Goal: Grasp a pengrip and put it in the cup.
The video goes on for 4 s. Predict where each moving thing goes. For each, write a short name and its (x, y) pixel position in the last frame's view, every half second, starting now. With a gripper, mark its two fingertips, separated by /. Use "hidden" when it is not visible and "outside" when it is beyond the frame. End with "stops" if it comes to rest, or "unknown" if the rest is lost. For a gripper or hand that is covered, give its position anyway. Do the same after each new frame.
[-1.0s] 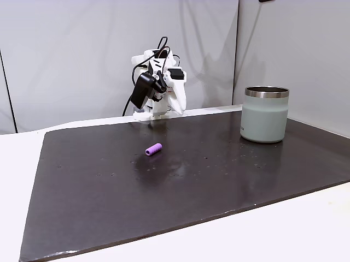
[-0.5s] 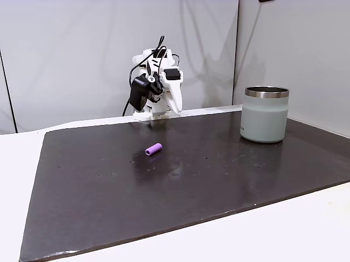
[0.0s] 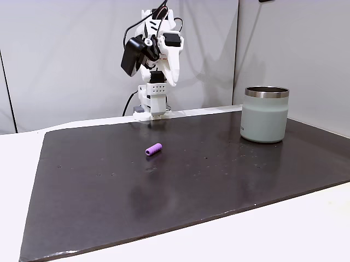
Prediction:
purple pen grip: (154, 149) (154, 149) (153, 149) (151, 149) (149, 137) (179, 88) (231, 55) (257, 65) hidden
white robot gripper: (173, 86)/(176, 83) (156, 100)/(166, 96) (153, 120)/(161, 119) (151, 140)/(156, 142) (148, 135)/(152, 140) (178, 87)/(183, 90) (226, 55)/(236, 55) (252, 66)/(263, 66) (262, 73)/(278, 67)

